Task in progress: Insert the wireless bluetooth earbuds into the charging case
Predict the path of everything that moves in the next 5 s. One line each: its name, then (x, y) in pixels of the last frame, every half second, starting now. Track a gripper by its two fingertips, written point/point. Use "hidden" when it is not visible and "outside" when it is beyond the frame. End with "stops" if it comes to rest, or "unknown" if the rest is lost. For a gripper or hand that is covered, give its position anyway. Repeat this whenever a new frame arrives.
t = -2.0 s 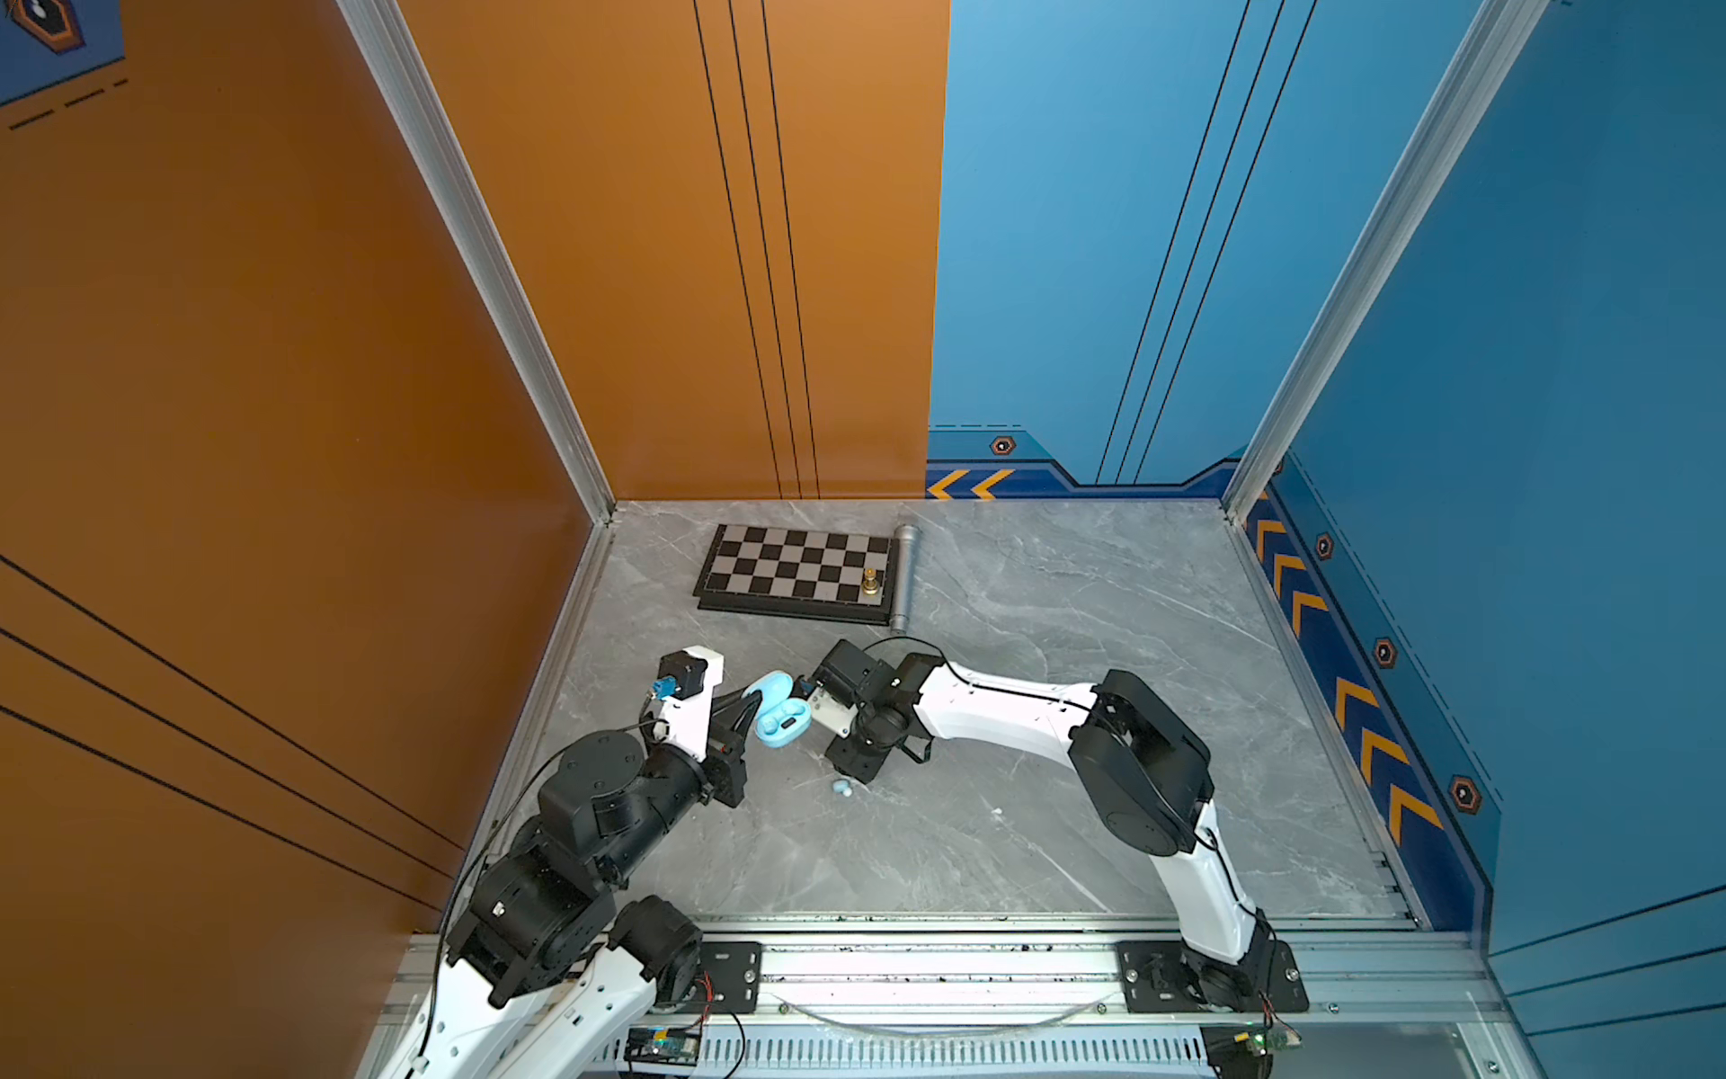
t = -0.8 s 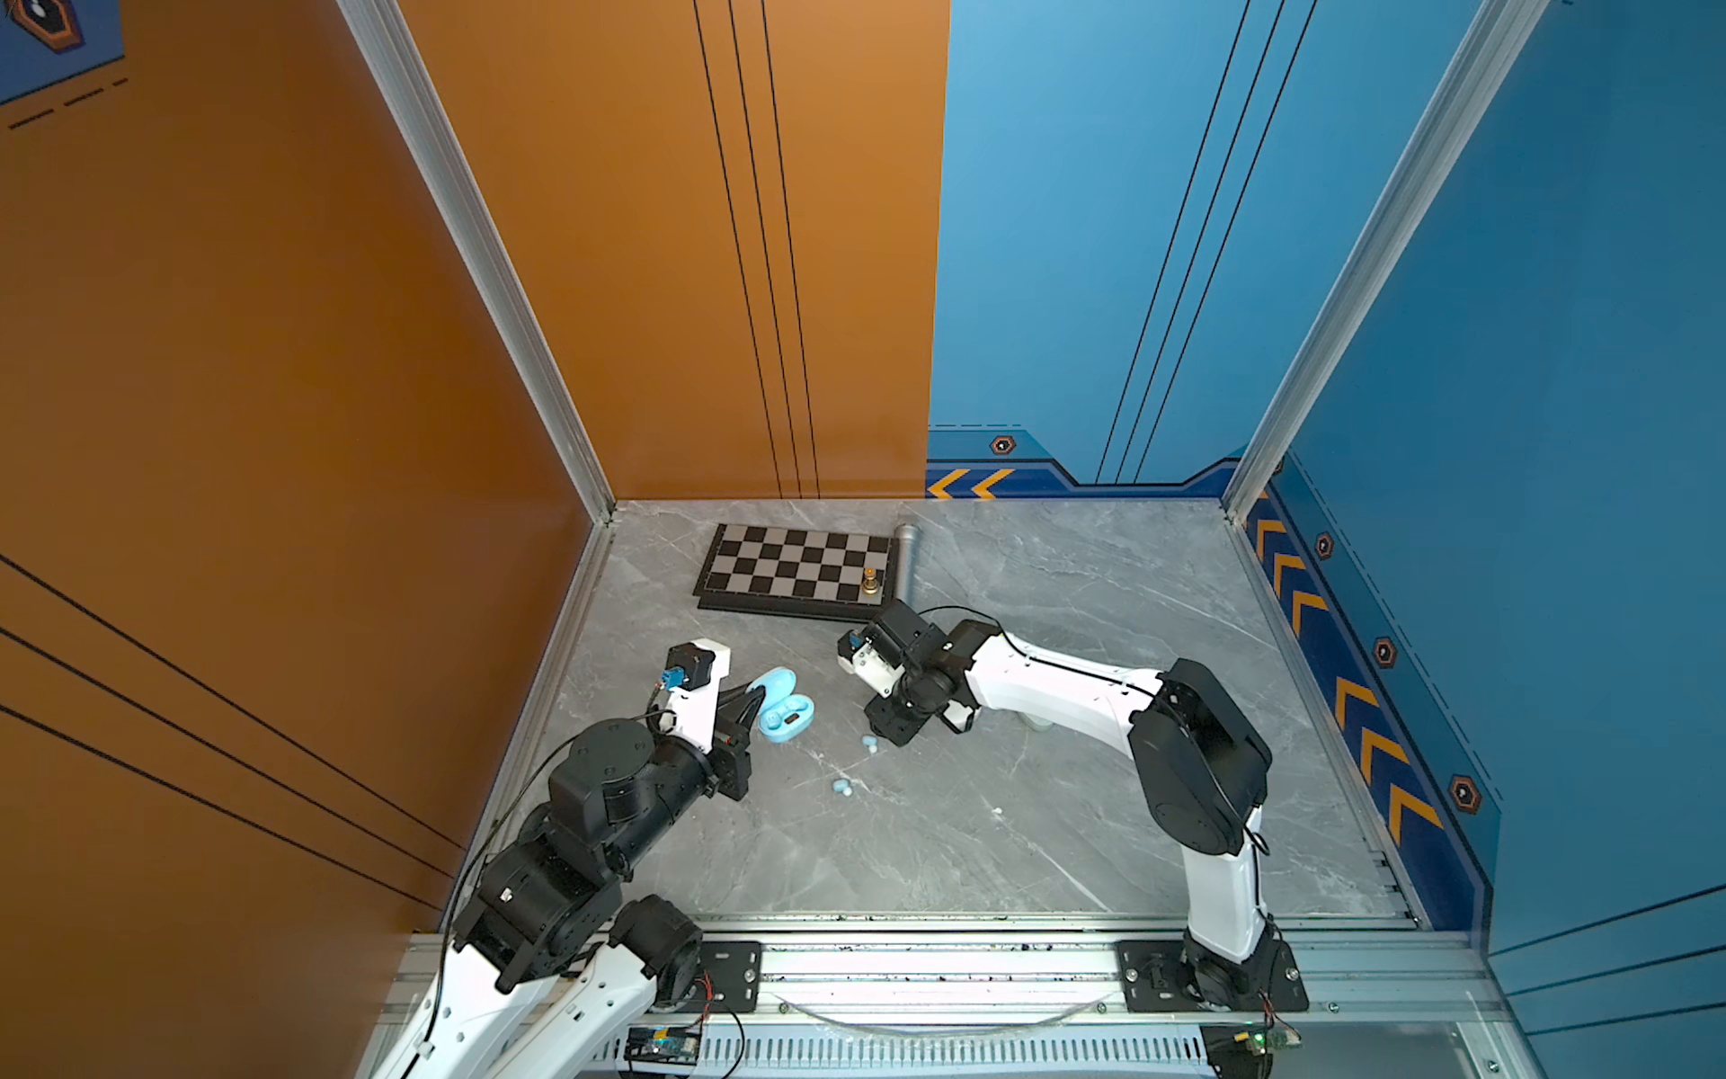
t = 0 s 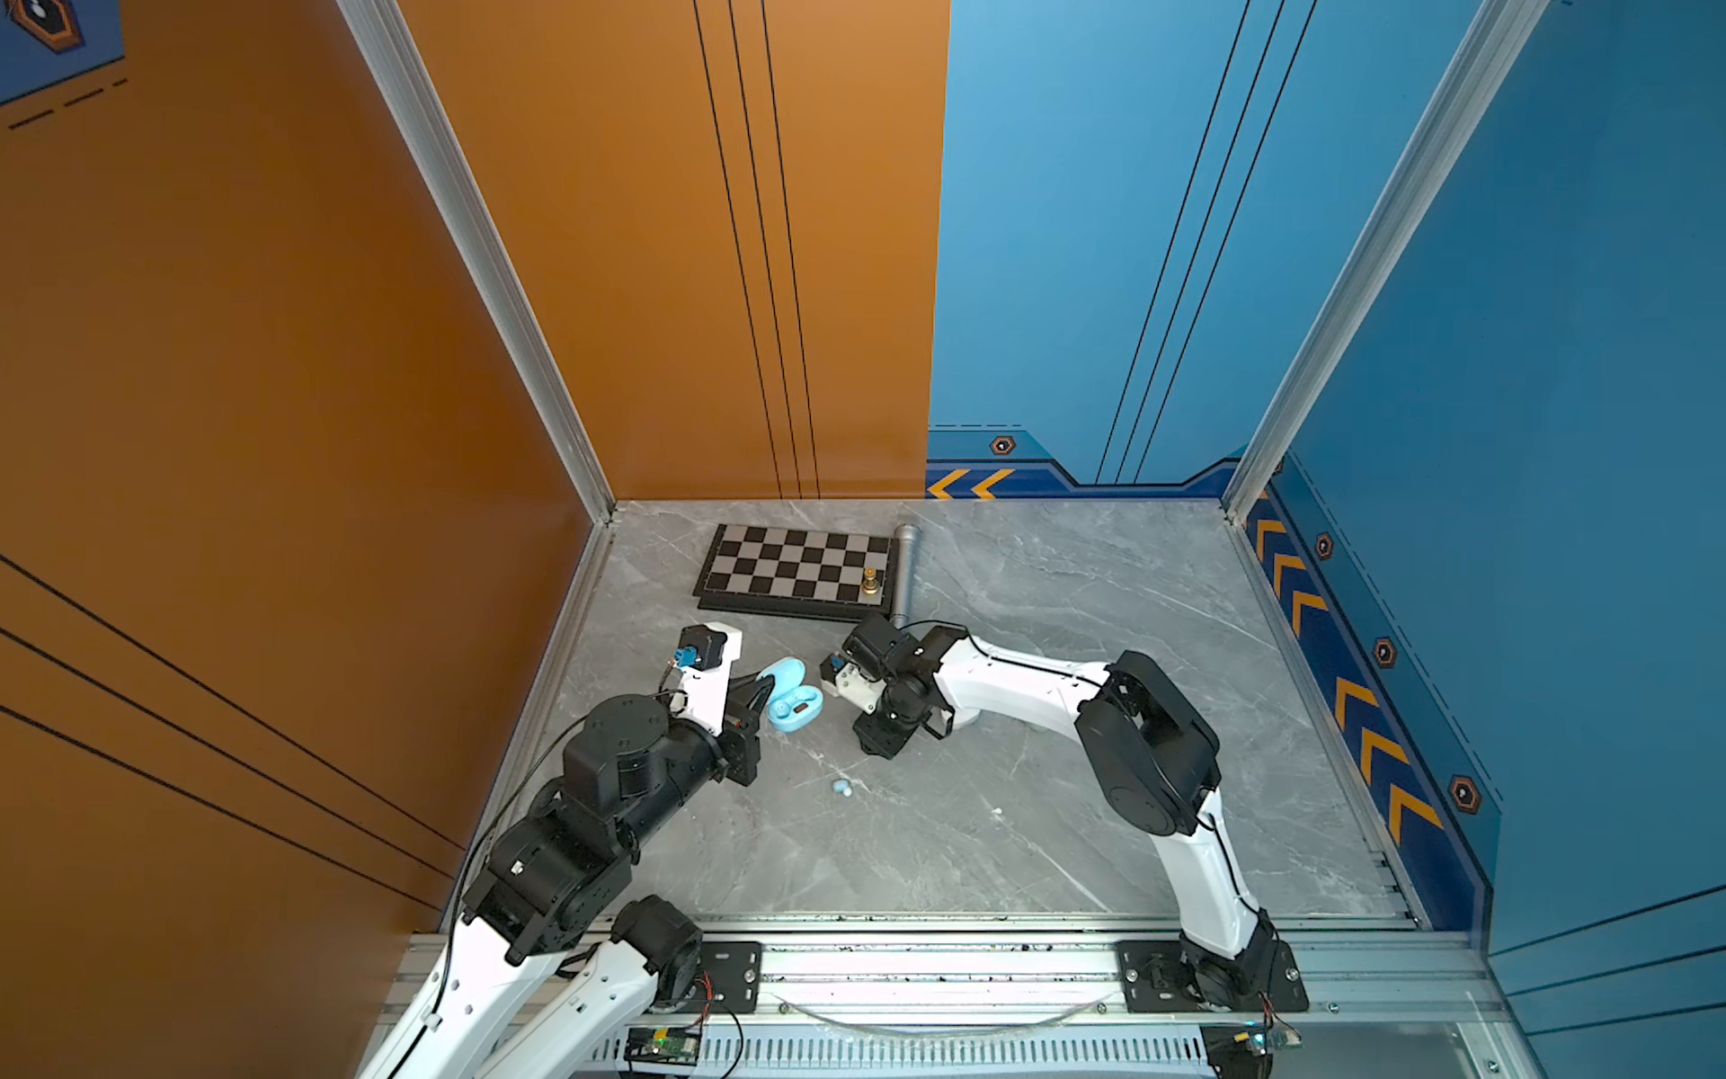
blue charging case: (790, 696) (793, 696) (810, 692) (838, 683) (901, 658) (922, 639) stops
robot's left gripper: (767, 677)/(773, 679) (769, 676)/(775, 678) (771, 674)/(777, 676) (821, 661)/(827, 664) (883, 638)/(888, 641) (908, 620)/(913, 623) stops
robot's right gripper: (866, 750)/(878, 735) (860, 744)/(872, 730) (865, 738)/(871, 732) (904, 687)/(910, 684) (962, 634)/(969, 632) (949, 634)/(957, 633) (936, 631)/(945, 629) (925, 628)/(935, 626) (919, 631)/(933, 628) (918, 628)/(932, 625) (907, 638)/(922, 634)

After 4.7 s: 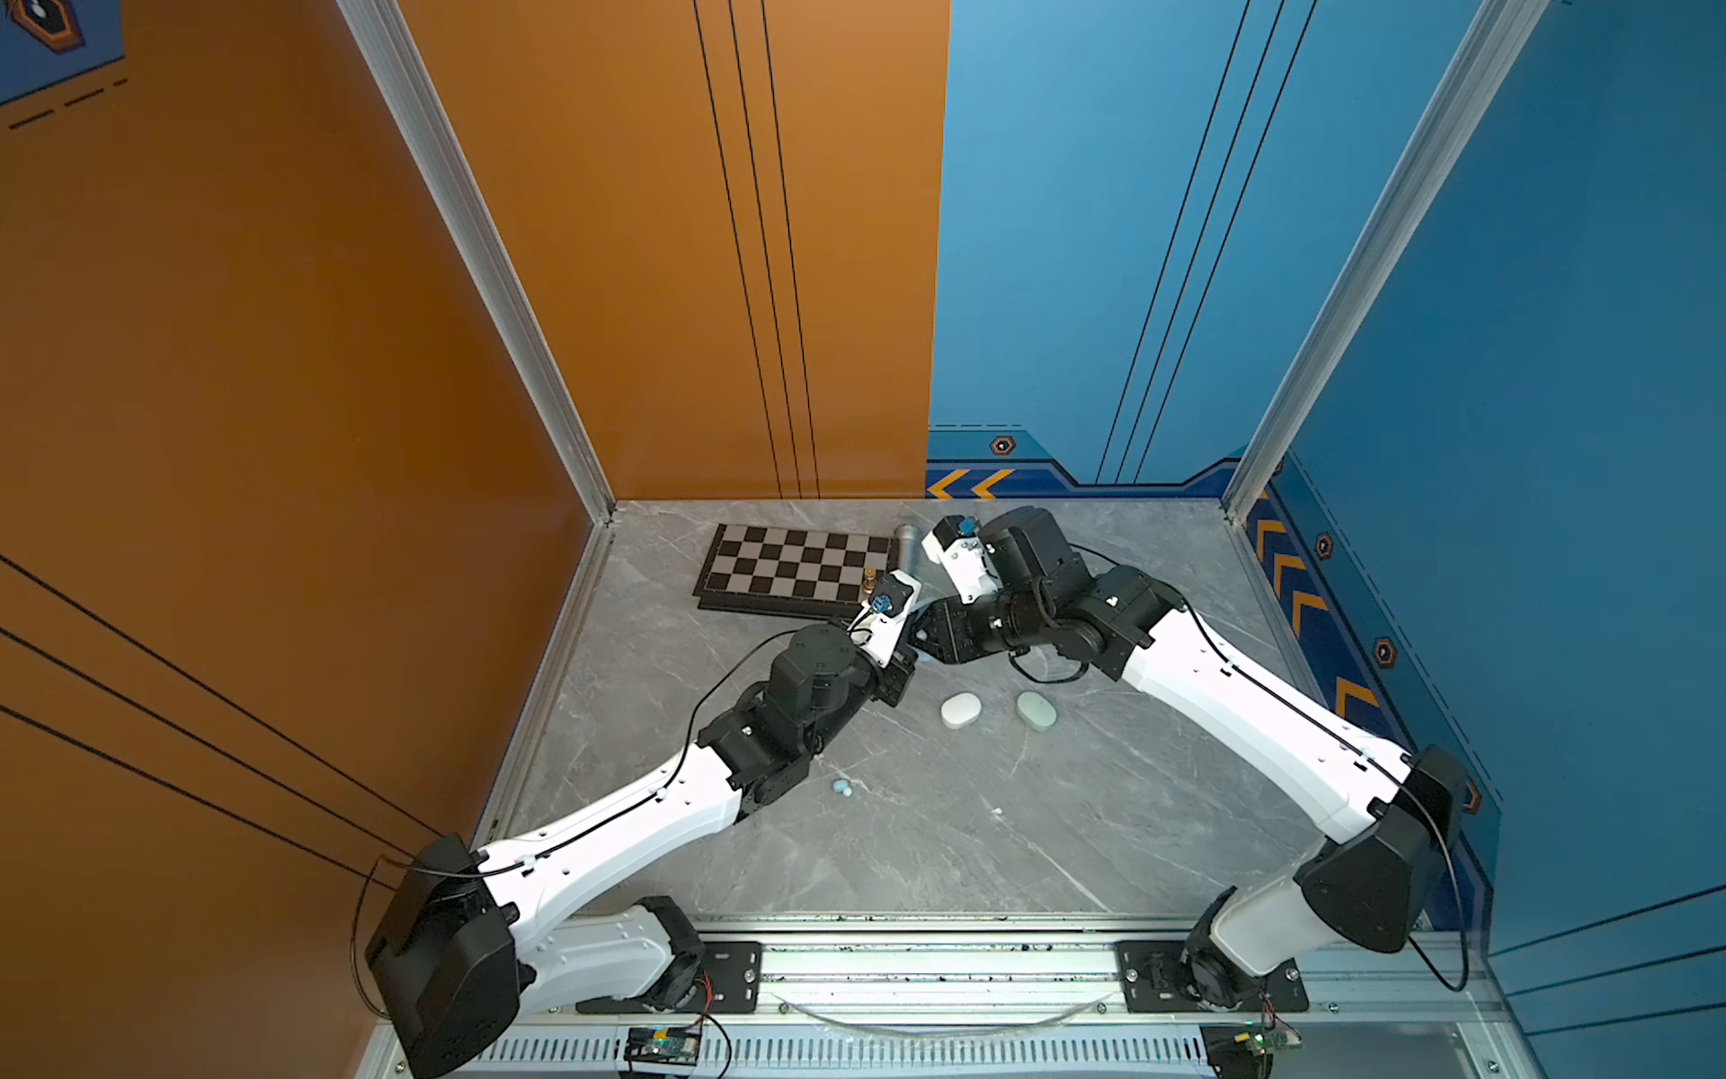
blue charging case: (922, 637) (921, 631) (891, 629) (799, 647) (762, 674) (755, 688) (772, 683) (807, 671) (872, 666) (916, 662) (921, 657)
small blue earbud: hidden hidden hidden (812, 651) (775, 677) (768, 691) (786, 687) (821, 676) (885, 673) (929, 670) (932, 667)
small blue earbud: (841, 788) (841, 788) (841, 788) (841, 788) hidden hidden hidden hidden hidden (963, 647) hidden
robot's left gripper: (910, 610)/(915, 614) (909, 610)/(914, 613) (893, 610)/(898, 614) (767, 626)/(774, 629) (723, 671)/(730, 673) (728, 674)/(735, 676) (731, 674)/(737, 675) (771, 657)/(777, 660) (868, 645)/(873, 649) (902, 637)/(907, 641) (904, 636)/(909, 640)
robot's right gripper: (909, 636)/(924, 633) (908, 636)/(924, 633) (950, 594)/(968, 589) (893, 705)/(912, 688) (835, 794)/(840, 763) (836, 801)/(839, 775) (840, 793)/(841, 782) (878, 727)/(883, 719) (964, 643)/(972, 641) (953, 642)/(961, 641) (943, 648)/(951, 647)

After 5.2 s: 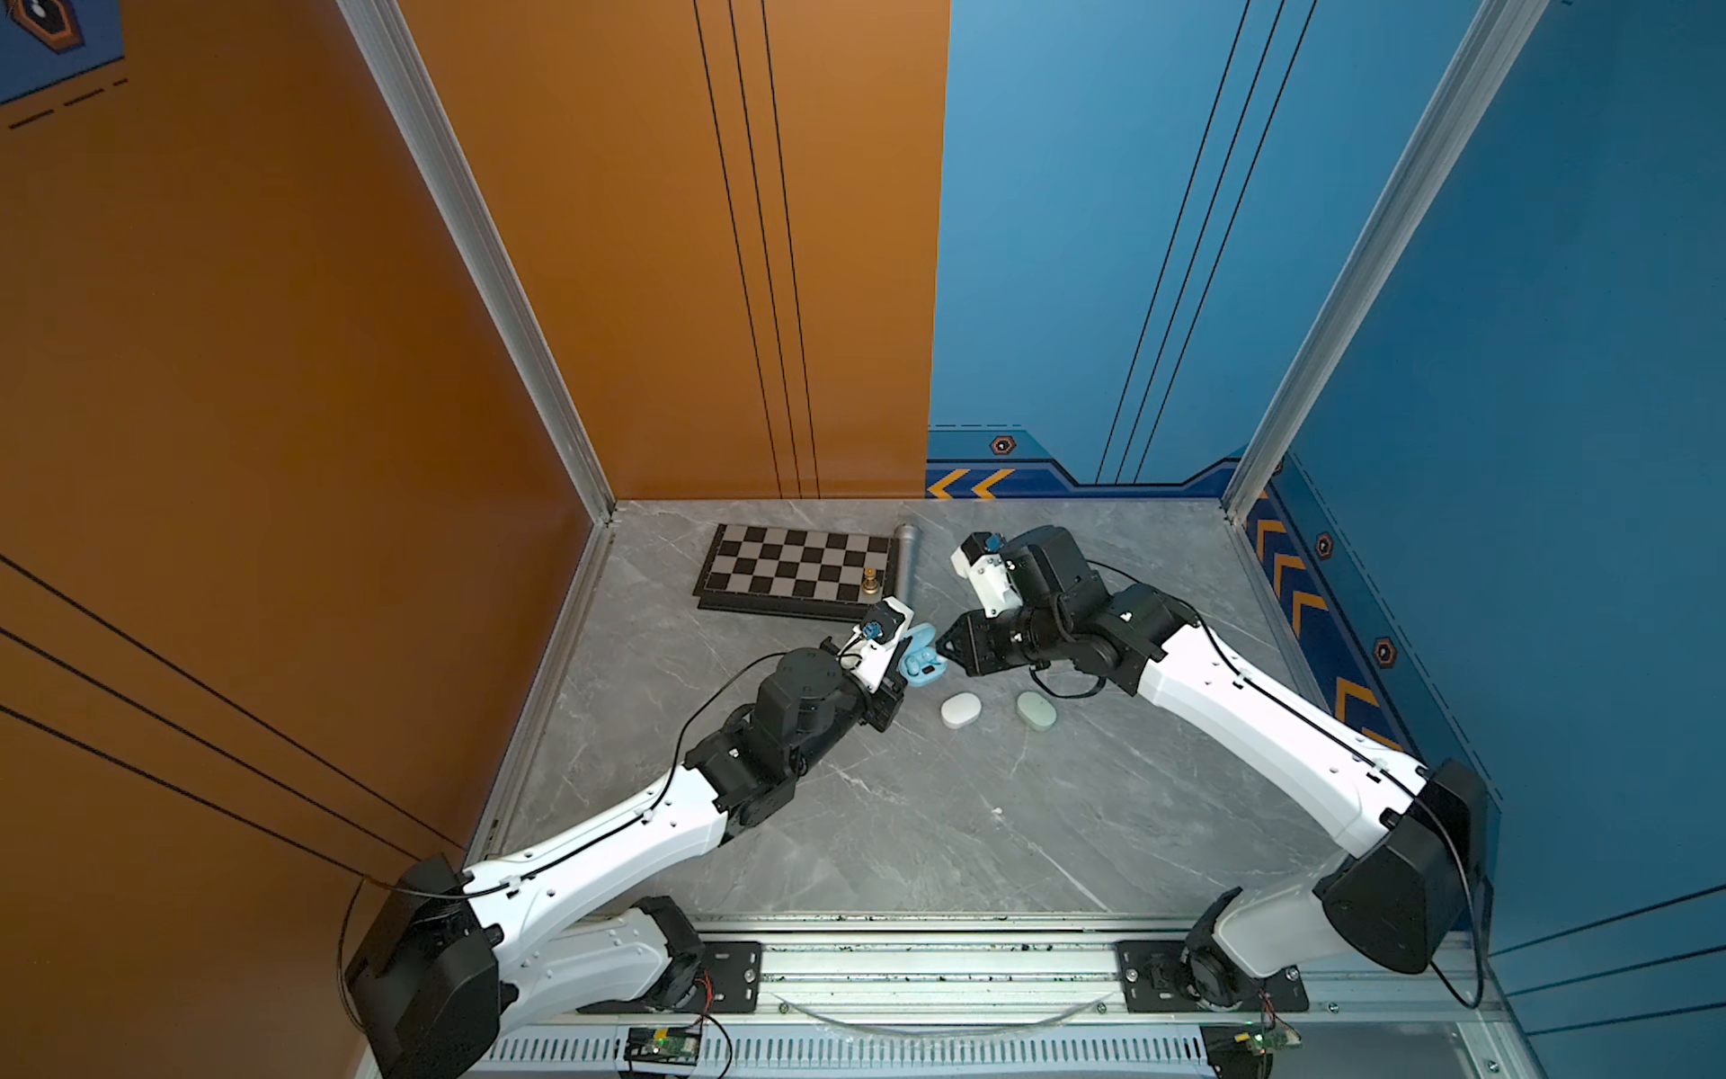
blue charging case: (922, 655) (922, 655) (922, 655) (922, 655) (936, 672) (970, 714) (1003, 755) (1019, 774) stops
small blue earbud: (933, 666) (933, 666) (933, 666) hidden hidden hidden (1011, 769) (1027, 788) stops
robot's left gripper: (904, 636)/(909, 639) (904, 635)/(910, 638) (905, 635)/(910, 639) (905, 635)/(910, 639) (905, 635)/(910, 639) (912, 640)/(917, 644) (996, 730)/(999, 735) (1015, 753)/(1017, 759) (1011, 752)/(1016, 761) (1000, 720)/(1016, 748) (880, 668)/(938, 719)
robot's right gripper: (940, 647)/(947, 646) (931, 649)/(945, 646) (926, 643)/(942, 640) (920, 646)/(936, 642) (917, 647)/(933, 643) (957, 620)/(975, 618) (1103, 647)/(1121, 662) (1105, 658)/(1121, 674) (1108, 657)/(1124, 673) (1099, 656)/(1127, 674) (1005, 708)/(1038, 705)

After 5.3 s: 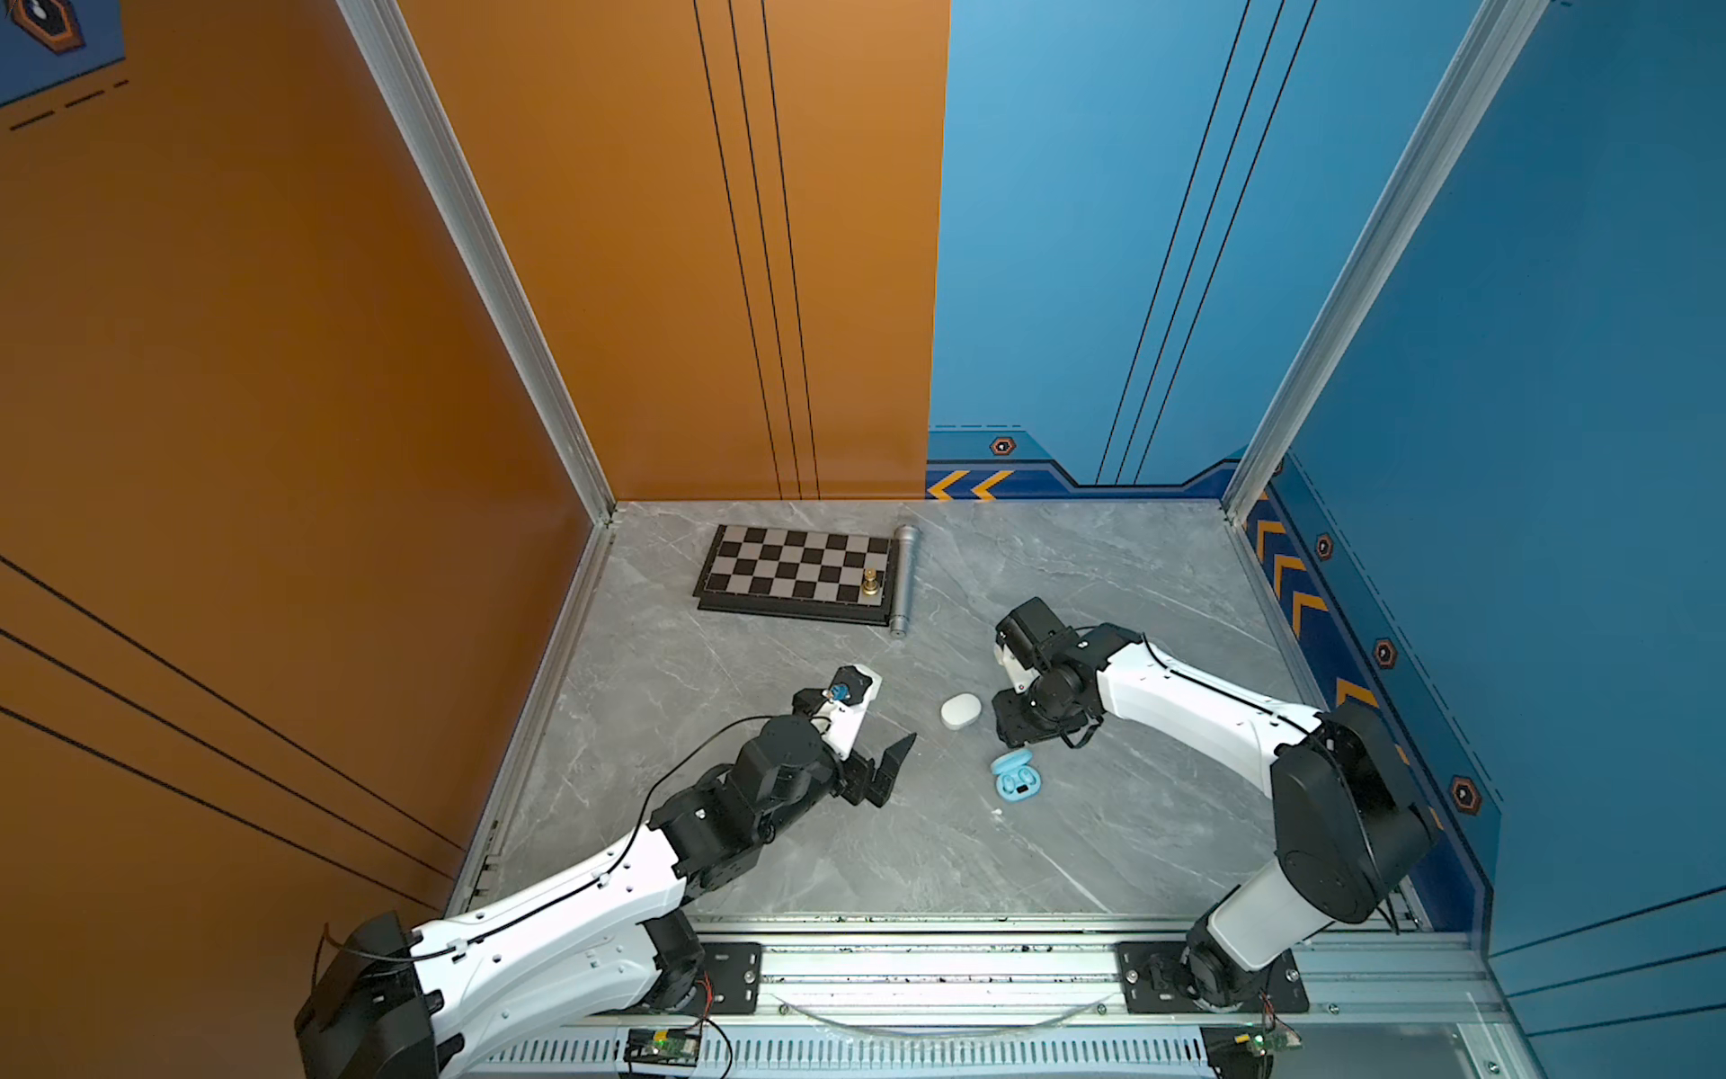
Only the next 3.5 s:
robot's left gripper: (851, 692)/(912, 735) (827, 686)/(891, 720) (801, 684)/(867, 711) (793, 685)/(859, 711) (757, 672)/(827, 688) (651, 677)/(721, 664) (682, 660)/(746, 660) (668, 651)/(734, 646)
robot's right gripper: (1001, 734)/(1034, 725) (1018, 757)/(1050, 748) (1006, 730)/(1039, 721) (1019, 761)/(1050, 750) (1038, 697)/(1071, 690) (1121, 688)/(1157, 686) (1121, 660)/(1159, 660) (1112, 646)/(1175, 649)

